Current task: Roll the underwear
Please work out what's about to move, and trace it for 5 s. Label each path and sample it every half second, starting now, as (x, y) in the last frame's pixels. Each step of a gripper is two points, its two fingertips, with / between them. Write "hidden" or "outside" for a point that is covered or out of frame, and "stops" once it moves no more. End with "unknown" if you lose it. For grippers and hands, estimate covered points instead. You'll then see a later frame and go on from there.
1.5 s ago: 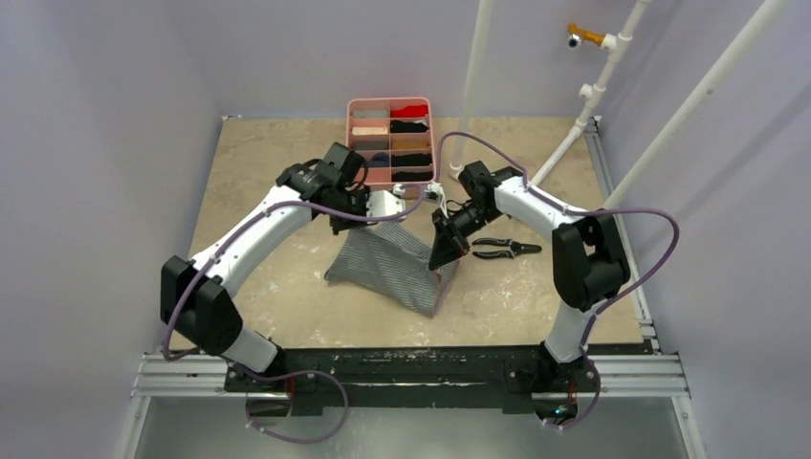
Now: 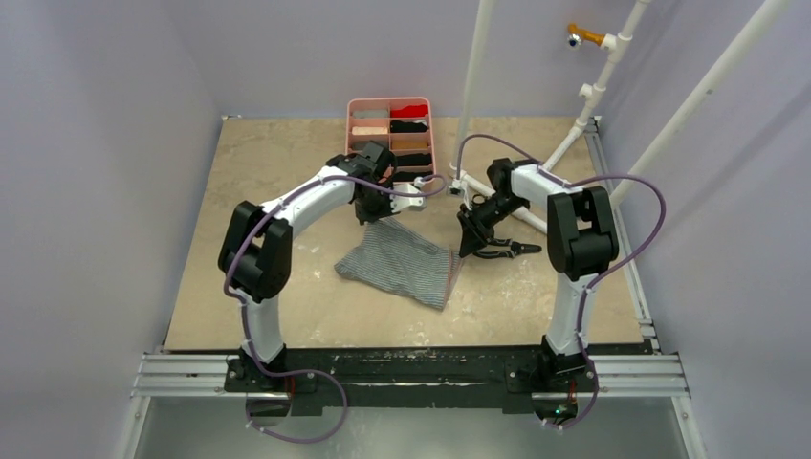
robot's left gripper: (374, 221)/(374, 221) (376, 221)/(376, 221) (376, 221)/(376, 221) (377, 220)/(377, 220) (377, 220)/(377, 220) (377, 218)/(377, 218) (381, 216)/(381, 216) (382, 216)/(382, 216) (379, 219)/(380, 220) (377, 215)/(381, 224) (365, 195)/(382, 223)
robot's right gripper: (459, 255)/(460, 252) (457, 241)/(459, 235) (443, 247)/(447, 239) (443, 251)/(447, 244) (445, 251)/(445, 251) (447, 249)/(447, 249) (454, 251)/(454, 251) (457, 255)/(457, 255) (456, 255)/(457, 254) (458, 256)/(461, 252) (456, 242)/(461, 235)

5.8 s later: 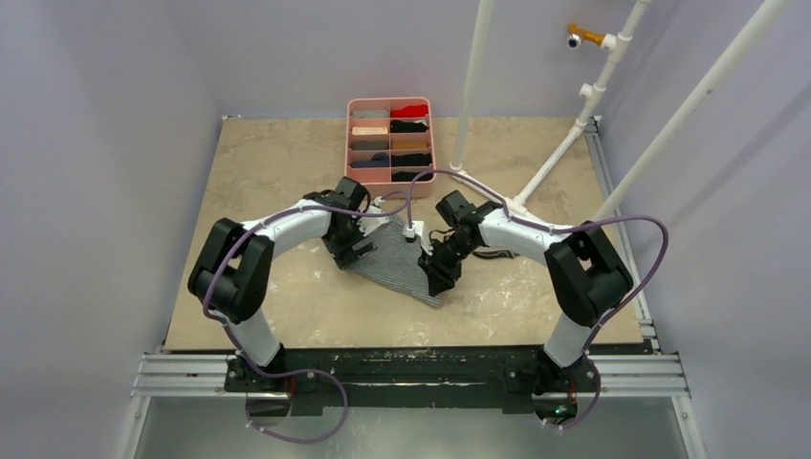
gray striped underwear: (402, 259) (402, 259) (402, 259) (400, 259) (398, 260) (391, 260) (386, 261) (378, 263) (366, 267) (359, 268) (354, 267)
robot's left gripper: (329, 239)/(344, 265) (323, 238)/(340, 265) (326, 228)/(349, 254) (366, 246)/(381, 266) (362, 263)/(379, 282) (335, 252)/(353, 276) (329, 227)/(348, 253) (409, 274)/(420, 293) (392, 291)/(405, 309) (334, 288)/(346, 312) (354, 241)/(377, 256)
robot's right gripper: (429, 295)/(430, 288) (431, 298)/(432, 291) (435, 274)/(437, 264) (453, 253)/(456, 243) (454, 252)/(458, 242) (456, 253)/(460, 243) (457, 253)/(461, 243) (473, 236)/(480, 227) (479, 231)/(487, 223) stops

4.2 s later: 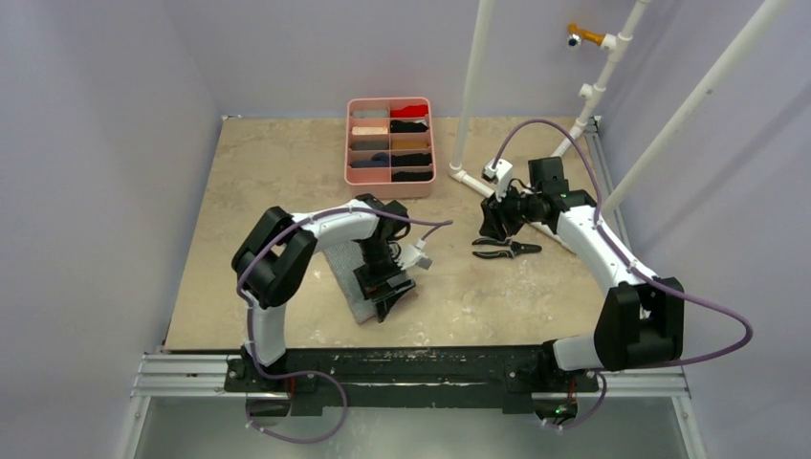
gray striped underwear: (362, 269) (357, 268) (352, 266) (372, 278) (395, 294) (395, 294) (395, 294) (399, 280) (410, 266) stops
robot's left gripper: (369, 299)/(382, 320) (336, 263)/(351, 286) (357, 245)/(382, 256) (406, 264)/(421, 287) (419, 283)/(419, 315) (398, 252)/(400, 290) (296, 241)/(321, 268) (256, 236)/(288, 250) (265, 239)/(295, 252) (297, 238)/(320, 259) (295, 231)/(320, 247)
robot's right gripper: (480, 231)/(487, 223) (479, 232)/(486, 224) (478, 233)/(485, 224) (488, 225)/(496, 218) (516, 226)/(526, 222) (485, 236)/(492, 230) (389, 288)/(387, 279) (358, 314)/(357, 307) (369, 256)/(372, 247) (401, 275)/(403, 259) (429, 312)/(430, 295)

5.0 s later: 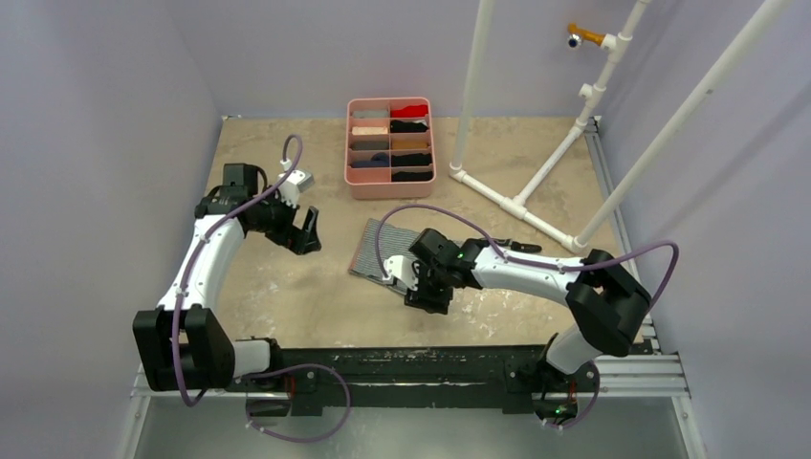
robot's left gripper: (295, 231)/(320, 246) (293, 229)/(319, 244) (294, 230)/(319, 247) (328, 249)/(341, 283) (376, 270)/(369, 303) (375, 277)/(370, 293) (373, 286)/(373, 287) (371, 302)/(371, 302) (371, 289)/(371, 289) (366, 275)/(366, 275) (363, 271)/(363, 271)
robot's right gripper: (428, 311)/(429, 294) (424, 315)/(424, 301) (423, 306)/(423, 306) (442, 298)/(442, 298) (450, 288)/(450, 288) (452, 289)/(452, 289) (453, 292)/(453, 292) (456, 291)/(456, 291) (449, 270)/(449, 270) (445, 254)/(445, 254) (443, 249)/(443, 249)

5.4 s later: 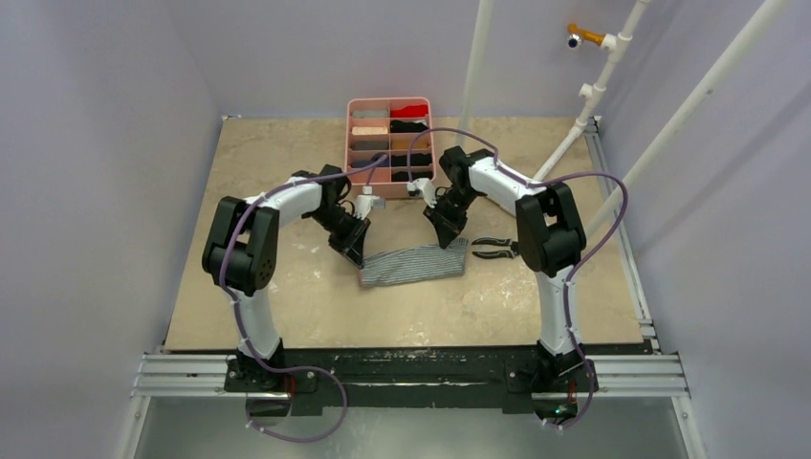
robot's left gripper: (363, 267)/(363, 267) (363, 256)/(363, 257) (359, 257)/(359, 257) (359, 257)/(359, 257) (359, 257)/(359, 257) (354, 254)/(361, 258) (349, 243)/(362, 251) (373, 265)/(383, 271) (371, 271)/(382, 276) (371, 264)/(383, 269) (361, 249)/(371, 258)
robot's right gripper: (441, 246)/(441, 246) (442, 248)/(442, 248) (442, 249)/(443, 247) (440, 244)/(445, 235) (435, 235)/(438, 227) (437, 259)/(439, 255) (436, 258)/(438, 254) (435, 255)/(437, 251) (435, 255)/(437, 250) (436, 255)/(439, 249) (442, 263)/(445, 257)

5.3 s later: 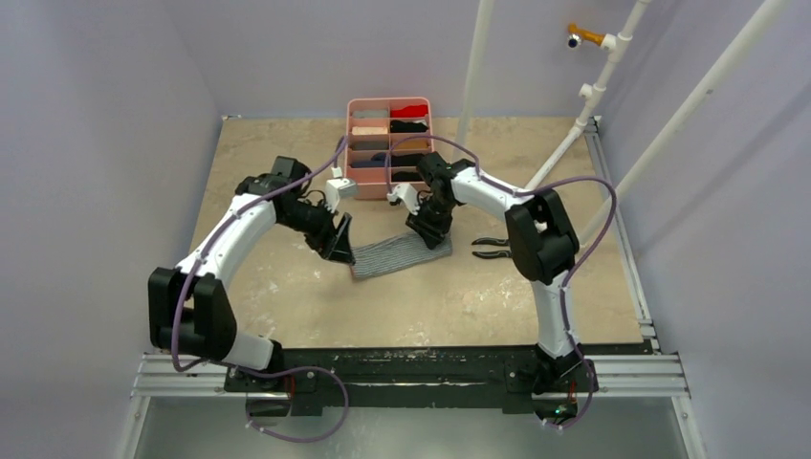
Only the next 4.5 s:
robot's left gripper: (344, 250)/(355, 262) (297, 242)/(317, 256) (273, 239)/(298, 249) (251, 237)/(285, 242) (249, 233)/(282, 236) (243, 228)/(279, 231) (258, 220)/(288, 224) (270, 207)/(298, 215) (285, 217)/(313, 225) (286, 219)/(313, 226)
robot's right gripper: (428, 248)/(431, 241) (397, 237)/(399, 223) (340, 239)/(343, 227) (327, 254)/(331, 245) (345, 277)/(347, 269) (393, 290)/(395, 277) (393, 276)/(400, 238) (396, 275)/(407, 238) (412, 303)/(418, 273) (407, 307)/(411, 286)

